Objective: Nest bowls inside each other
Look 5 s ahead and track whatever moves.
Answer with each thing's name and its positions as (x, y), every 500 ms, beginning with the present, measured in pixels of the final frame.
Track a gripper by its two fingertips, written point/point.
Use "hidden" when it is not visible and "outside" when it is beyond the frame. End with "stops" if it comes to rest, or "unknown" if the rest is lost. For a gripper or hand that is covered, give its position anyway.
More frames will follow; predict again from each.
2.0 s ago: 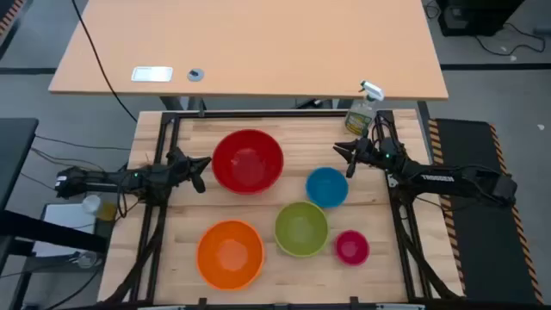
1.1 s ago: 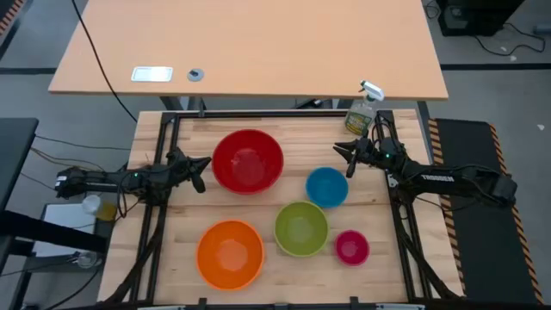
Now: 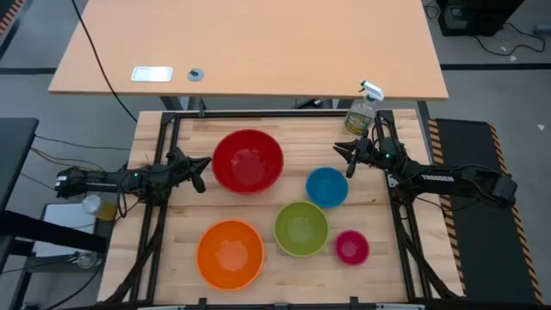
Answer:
orange bowl: (230, 255) (230, 255) (230, 255) (230, 255) (230, 255) (230, 255) (230, 255) (230, 255) (231, 255) (239, 255) (243, 251)
robot's left gripper: (210, 159)/(211, 160) (211, 156)/(211, 157) (207, 149)/(207, 149) (201, 143)/(201, 143) (207, 144)/(208, 145) (213, 175)/(215, 182) (210, 188)/(210, 198) stops
robot's right gripper: (333, 147)/(335, 143) (333, 147)/(335, 143) (339, 136)/(338, 135) (341, 127)/(338, 126) (305, 143)/(303, 139) (268, 184)/(268, 180) (252, 219)/(256, 210) (247, 226)/(253, 214) (250, 232)/(255, 221) (251, 228)/(253, 224) (250, 227)/(250, 226)

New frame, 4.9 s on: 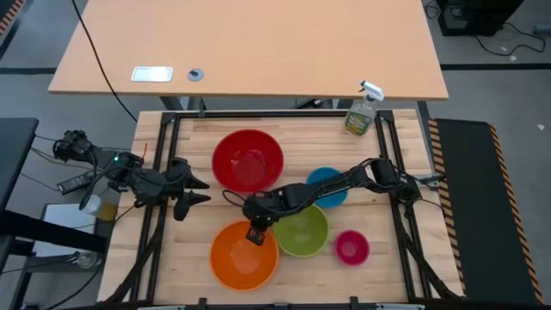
orange bowl: (244, 256) (237, 234) (234, 199) (243, 163) (250, 159) stops
robot's left gripper: (209, 187)/(210, 198) (210, 186)/(211, 196) (208, 163)/(211, 172) (212, 149)/(218, 156) (225, 155)/(232, 163) (232, 158)/(239, 166) (240, 166)/(246, 174) (243, 166)/(250, 175) (243, 166)/(249, 175) (237, 159)/(243, 168) (237, 163)/(242, 172)
robot's right gripper: (251, 227)/(252, 226) (240, 218)/(240, 217) (245, 174)/(246, 173) (256, 142)/(257, 141) (262, 137)/(263, 136) (261, 139)/(262, 138) (261, 140)/(262, 139) (260, 144)/(264, 139) (263, 145)/(268, 138) (268, 141)/(273, 133) (281, 164)/(284, 155)

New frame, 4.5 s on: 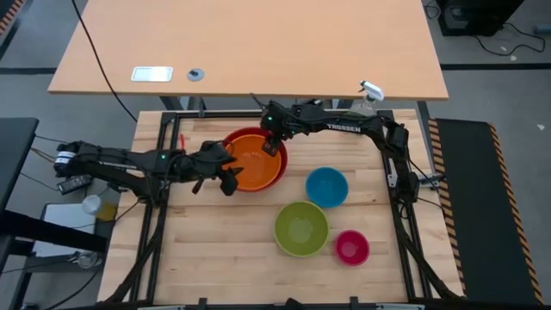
green bowl: (301, 229) (301, 229) (301, 229) (301, 229) (301, 229) (300, 232) (285, 222) (270, 213) (248, 171) (250, 162) (251, 161)
robot's left gripper: (237, 159)/(243, 168) (237, 163)/(242, 172) (237, 167)/(243, 176) (239, 166)/(244, 175) (239, 165)/(245, 174) (239, 165)/(244, 174) (237, 161)/(242, 170) (222, 149)/(226, 159) (222, 147)/(227, 156) (222, 145)/(227, 154) (232, 159)/(237, 168)
robot's right gripper: (268, 141)/(273, 133) (281, 164)/(284, 155) (290, 199)/(289, 187) (296, 209)/(295, 198) (297, 208)/(297, 202) (295, 208)/(295, 206) (289, 208)/(289, 206) (268, 190)/(268, 189) (257, 153)/(258, 151) (261, 141)/(262, 140) (262, 145)/(264, 143)

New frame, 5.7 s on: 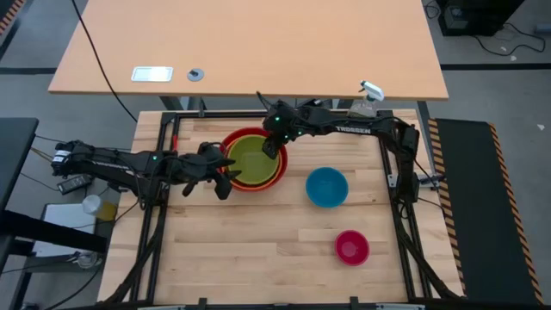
robot's right gripper: (263, 145)/(268, 138) (272, 141)/(277, 133) (276, 150)/(280, 141) (283, 163)/(285, 153) (293, 185)/(294, 175) (317, 170)/(320, 160) (324, 171)/(327, 160) (328, 176)/(330, 169) (330, 176)/(331, 171) (329, 178)/(330, 176) (327, 180)/(328, 178)

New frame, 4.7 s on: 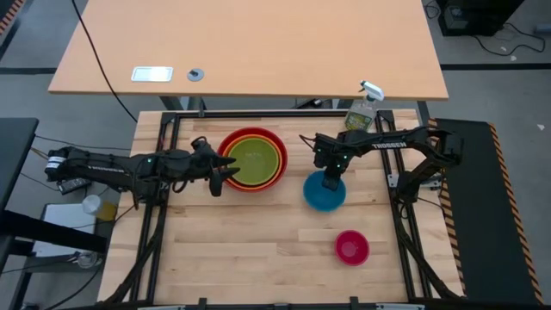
blue bowl: (325, 191) (319, 192) (298, 183) (277, 174) (256, 165) stops
robot's left gripper: (236, 160)/(239, 168) (236, 158)/(240, 166) (235, 154)/(238, 162) (231, 145)/(235, 154) (230, 144)/(234, 153) (230, 146)/(234, 155) (229, 147)/(234, 156) (229, 149)/(233, 158) (230, 150)/(234, 159) (231, 157)/(234, 166) (229, 155)/(233, 164)
robot's right gripper: (328, 180)/(328, 177) (321, 177)/(322, 175) (304, 167)/(304, 165) (277, 161)/(278, 159) (265, 151)/(266, 150) (262, 149)/(263, 148) (264, 151)/(266, 149) (266, 155)/(269, 149) (268, 146)/(272, 139) (271, 140)/(273, 132) (310, 195)/(310, 186)

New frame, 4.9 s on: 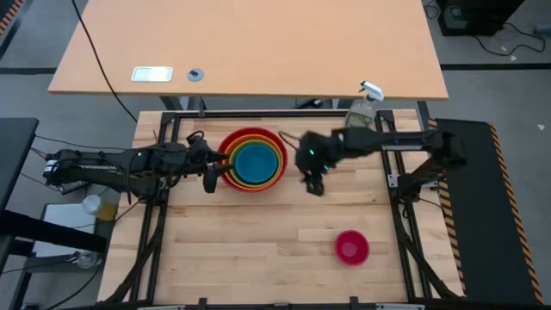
small pink bowl: (351, 248) (351, 248) (351, 248) (352, 248) (355, 247) (332, 232) (291, 206) (262, 179) (254, 160) stops
robot's left gripper: (229, 157)/(233, 166) (227, 147)/(232, 156) (226, 144)/(231, 153) (225, 143)/(231, 152) (225, 145)/(230, 154) (219, 150)/(221, 160) (219, 150)/(221, 160) (219, 157)/(220, 167) stops
robot's right gripper: (299, 182)/(300, 174) (347, 227)/(344, 214) (349, 238)/(345, 224) (348, 238)/(346, 231) (349, 238)/(349, 237) (335, 219)/(335, 217) (288, 194)/(288, 193) (262, 170)/(262, 168) (257, 152)/(258, 150) stops

